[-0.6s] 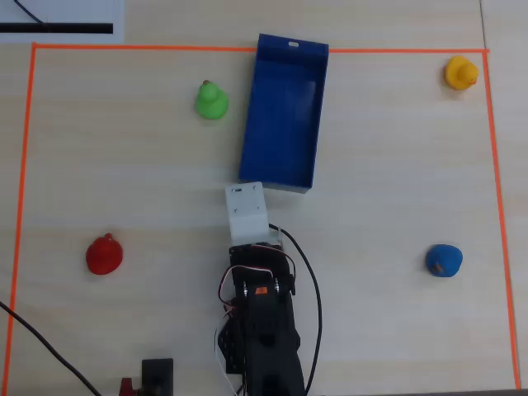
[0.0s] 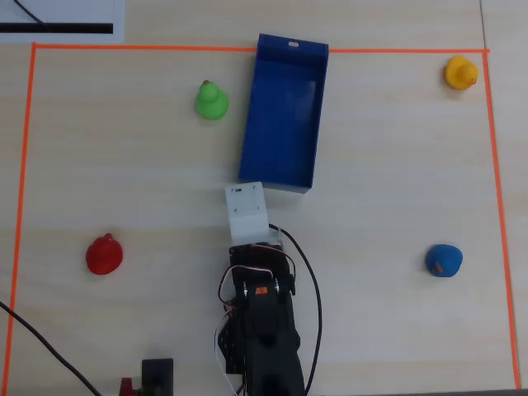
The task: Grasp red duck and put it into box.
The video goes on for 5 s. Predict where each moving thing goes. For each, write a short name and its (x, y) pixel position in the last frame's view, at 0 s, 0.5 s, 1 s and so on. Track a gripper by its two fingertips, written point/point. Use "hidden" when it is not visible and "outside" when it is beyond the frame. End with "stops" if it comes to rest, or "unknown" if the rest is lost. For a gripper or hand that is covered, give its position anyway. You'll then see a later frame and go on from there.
gripper: (255, 247)/(255, 247) (255, 247)/(255, 247) (255, 247)/(255, 247) (255, 247)/(255, 247) (245, 243)/(245, 243) (165, 179)/(161, 181) (151, 209)/(140, 221) (122, 253)/(112, 272) (119, 238)/(106, 259) (112, 227)/(98, 247) (87, 241)/(75, 264)

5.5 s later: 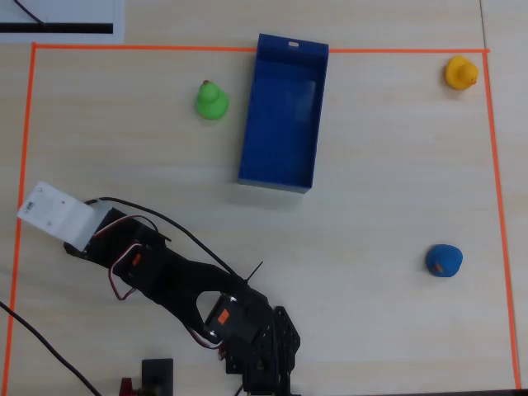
gripper: (82, 215)/(67, 236) (95, 211)/(82, 227) (85, 184)/(80, 189) (235, 50)/(228, 50) (303, 100)/(297, 98) (280, 126)/(274, 125) (281, 122)/(260, 118) (260, 184)/(260, 184) (252, 244)/(252, 244) (256, 247)/(250, 248) (256, 247)/(250, 248)

